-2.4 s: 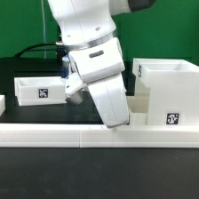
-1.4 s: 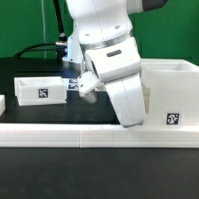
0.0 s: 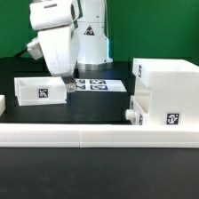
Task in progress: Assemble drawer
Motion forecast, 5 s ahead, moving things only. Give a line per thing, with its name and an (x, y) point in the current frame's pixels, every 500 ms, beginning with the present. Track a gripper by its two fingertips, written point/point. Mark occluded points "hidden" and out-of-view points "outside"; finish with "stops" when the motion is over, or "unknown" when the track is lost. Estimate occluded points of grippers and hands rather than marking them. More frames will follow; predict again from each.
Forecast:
white drawer with round knob: (41, 90) (41, 90) (41, 90) (41, 90) (41, 90) (41, 90) (41, 90) (41, 90) (42, 90) (46, 89) (57, 88)
gripper: (71, 90)/(73, 79) (65, 91)/(78, 79) (45, 77)/(69, 68) (43, 76)/(70, 68) (42, 77)/(71, 73) (40, 85)/(67, 82) (40, 87)/(67, 84) (46, 93)/(71, 91) (50, 93)/(68, 91) (60, 92)/(61, 92) (77, 90)/(78, 90)

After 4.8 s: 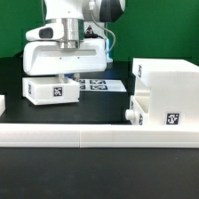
white drawer with round knob: (51, 90) (65, 85) (72, 85) (78, 85) (89, 85) (101, 85) (108, 88) (114, 92) (115, 93) (118, 93) (121, 93)
gripper: (67, 93)/(69, 92) (79, 85)/(81, 85) (79, 85)/(81, 85) (78, 83)/(79, 83) (82, 82)/(82, 82) (94, 82)/(94, 82) (97, 84)/(97, 83) (103, 88)/(103, 87) (103, 89)/(103, 89) (107, 89)/(107, 89) (110, 91)/(109, 90)

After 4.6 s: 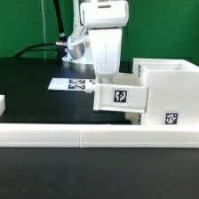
white drawer with round knob: (119, 93) (122, 94) (122, 94) (121, 94) (121, 94) (121, 94) (126, 94) (132, 94) stops
gripper: (107, 90)/(107, 89) (109, 91)/(109, 90) (108, 91)/(108, 90) (107, 91)/(107, 91) (106, 91)/(106, 91) (105, 91)/(105, 91) (107, 91)/(107, 90) (116, 92)/(116, 91) (116, 92)/(115, 91) (117, 90)/(113, 81) (105, 66)/(101, 60)

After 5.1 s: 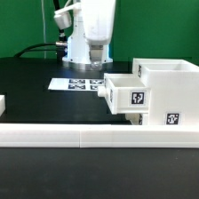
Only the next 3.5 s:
white drawer with round knob: (133, 94) (133, 94) (133, 93) (133, 93) (135, 93) (145, 93) (154, 93) (162, 93)
gripper: (98, 67)/(95, 61) (90, 87)/(88, 78) (89, 103)/(88, 92) (100, 107)/(99, 95) (104, 107)/(102, 96) (127, 106)/(119, 95) (133, 106)/(125, 95) (130, 106)/(123, 95)

